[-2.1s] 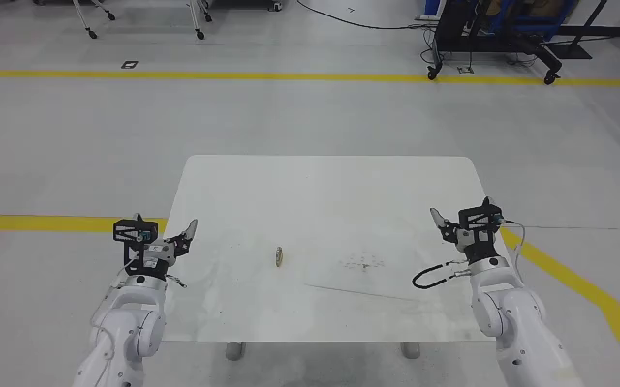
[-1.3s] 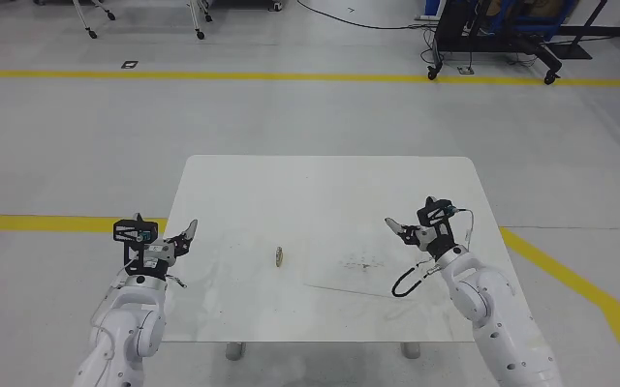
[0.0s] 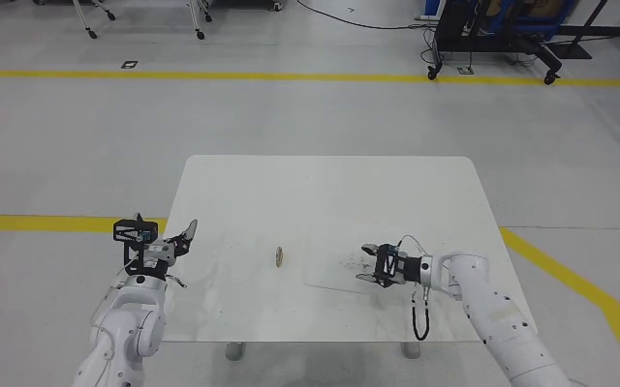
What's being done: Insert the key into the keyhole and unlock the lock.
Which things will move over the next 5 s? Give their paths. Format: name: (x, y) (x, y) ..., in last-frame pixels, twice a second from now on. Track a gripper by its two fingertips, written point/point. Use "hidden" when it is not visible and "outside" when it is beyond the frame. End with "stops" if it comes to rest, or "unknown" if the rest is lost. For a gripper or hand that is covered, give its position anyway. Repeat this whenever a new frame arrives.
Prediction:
small metal key: (365, 266) (365, 266) (366, 263) (369, 257) (368, 234) (368, 220) (347, 217) (340, 213) (331, 223) (322, 233) (322, 235)
robot's left gripper: (139, 216)/(202, 223) (139, 216)/(202, 223) (139, 216)/(202, 223) (139, 216)/(202, 223) (141, 212)/(206, 222) (164, 222)/(220, 225) (259, 226)/(273, 222) (281, 225)/(272, 207) (299, 227)/(293, 224) (311, 230)/(311, 234) (317, 233)/(318, 235)
robot's right gripper: (358, 280)/(364, 246) (361, 273)/(364, 259) (365, 264)/(365, 264) (368, 254)/(368, 254) (366, 238)/(366, 237) (376, 217)/(376, 216) (354, 209)/(354, 208) (351, 206)/(351, 205) (336, 224)/(336, 224) (327, 226)/(327, 226) (325, 228)/(325, 228)

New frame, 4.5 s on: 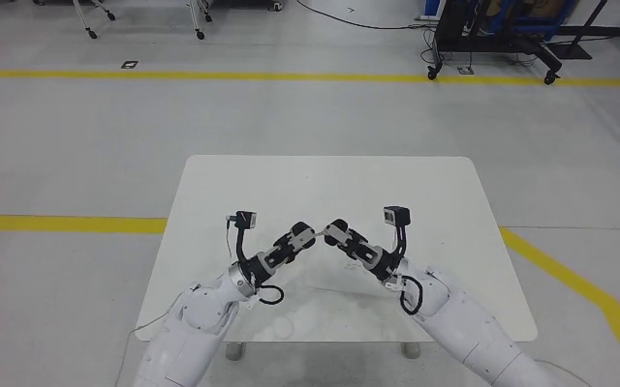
small metal key: (322, 233) (322, 235) (321, 234) (318, 229) (323, 236) (332, 252) (336, 261) (339, 261) (345, 256) (352, 252) (352, 252)
robot's left gripper: (311, 230)/(311, 234) (317, 233)/(318, 235) (320, 237)/(320, 237) (315, 229)/(315, 230) (315, 229)/(315, 229) (334, 259)/(334, 260) (336, 263)/(337, 263) (337, 264)/(337, 264) (311, 234)/(324, 260) (308, 229)/(327, 263) (260, 228)/(295, 270)
robot's right gripper: (327, 226)/(327, 226) (325, 228)/(325, 228) (326, 231)/(325, 231) (335, 232)/(324, 231) (334, 245)/(329, 233) (344, 278)/(343, 250) (337, 268)/(338, 260) (338, 264)/(338, 264) (355, 252)/(355, 252) stops

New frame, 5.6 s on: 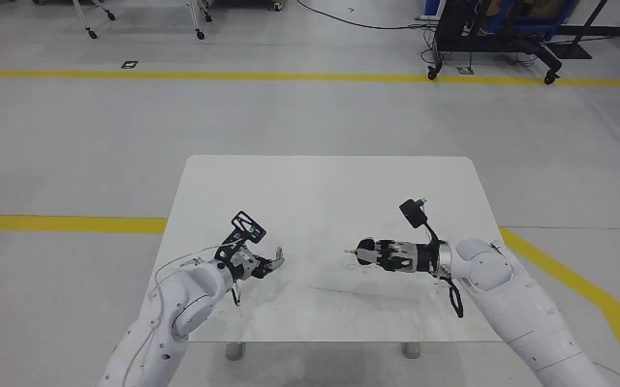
small metal key: (352, 252) (352, 252) (352, 252) (352, 252) (352, 252) (352, 252) (352, 252) (350, 250) (341, 237) (324, 229) (310, 217)
brass padlock: (279, 256) (279, 256) (279, 256) (278, 256) (275, 256) (272, 256) (273, 252) (277, 247) (283, 233) (288, 221) (286, 208)
robot's left gripper: (247, 229)/(287, 265) (252, 236)/(291, 267) (275, 243)/(285, 251) (279, 247)/(279, 248) (266, 243)/(278, 252) (267, 248)/(274, 254) (275, 245)/(275, 245) (282, 242)/(282, 243) (287, 219)/(287, 219) (288, 216)/(288, 216) (287, 192)/(287, 192)
robot's right gripper: (355, 252)/(355, 252) (355, 252)/(355, 252) (355, 252)/(355, 252) (355, 252)/(355, 252) (355, 252)/(355, 252) (355, 252)/(355, 252) (355, 252)/(355, 252) (355, 252)/(355, 252) (339, 237)/(339, 237) (337, 231)/(337, 231) (309, 216)/(309, 216)

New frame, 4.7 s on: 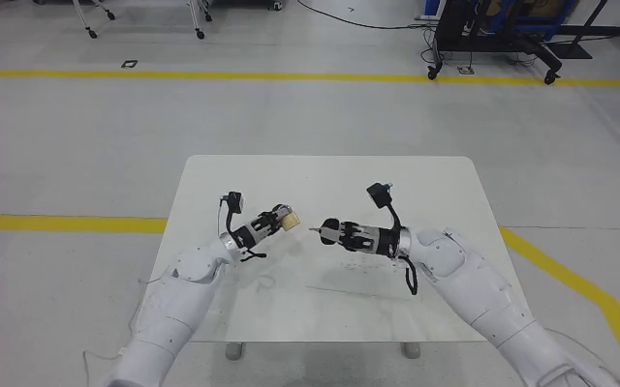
small metal key: (316, 229) (306, 209) (303, 208) (303, 211) (303, 212) (303, 209) (303, 206) (302, 207) stops
brass padlock: (289, 219) (285, 201) (289, 201) stops
robot's left gripper: (290, 208)/(291, 208) (290, 192)/(289, 192) (294, 194)/(294, 194) (292, 192)/(292, 192) (292, 191)/(292, 191) (293, 190)/(293, 190) (290, 189)/(290, 189) (288, 189)/(288, 188) (290, 190)/(289, 189) (295, 192)/(294, 191) (289, 189)/(289, 188)
robot's right gripper: (319, 230)/(319, 230) (310, 210)/(310, 210) (301, 211)/(301, 211) (305, 206)/(305, 207) (305, 214)/(305, 214) (305, 208)/(305, 208) (305, 208)/(306, 208) (304, 207)/(304, 207) (303, 208)/(303, 208) (301, 209)/(301, 209) (292, 203)/(302, 213)

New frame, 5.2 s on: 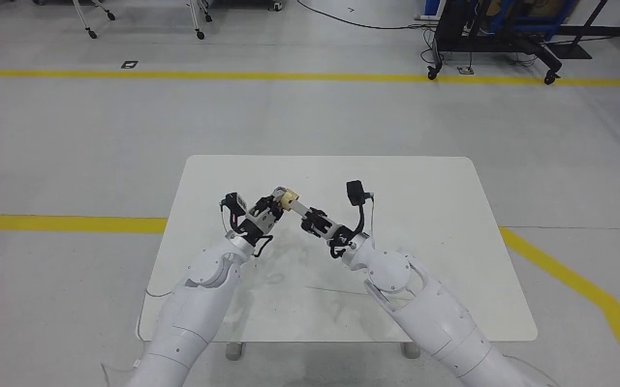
small metal key: (295, 205) (295, 205) (297, 206) (299, 207) (300, 207) (304, 206) (299, 211) (296, 222) (330, 250) (348, 270) (342, 269)
brass padlock: (287, 197) (288, 197) (289, 198) (291, 198) (293, 199) (294, 198) (292, 199) (295, 206) (327, 235) (343, 256) (341, 255)
robot's left gripper: (288, 188)/(288, 188) (288, 188)/(288, 188) (290, 188)/(290, 188) (292, 189)/(292, 189) (294, 190)/(294, 189) (294, 188)/(294, 188) (292, 187)/(292, 187) (295, 189)/(295, 189) (339, 229)/(339, 228) (339, 249)/(348, 245) (307, 222)/(336, 215)
robot's right gripper: (291, 201)/(308, 218) (294, 200)/(310, 220) (308, 197)/(309, 221) (303, 205)/(303, 209) (302, 205)/(302, 206) (304, 208)/(304, 208) (306, 208)/(306, 208) (325, 189)/(323, 211) (410, 163)/(406, 190) stops

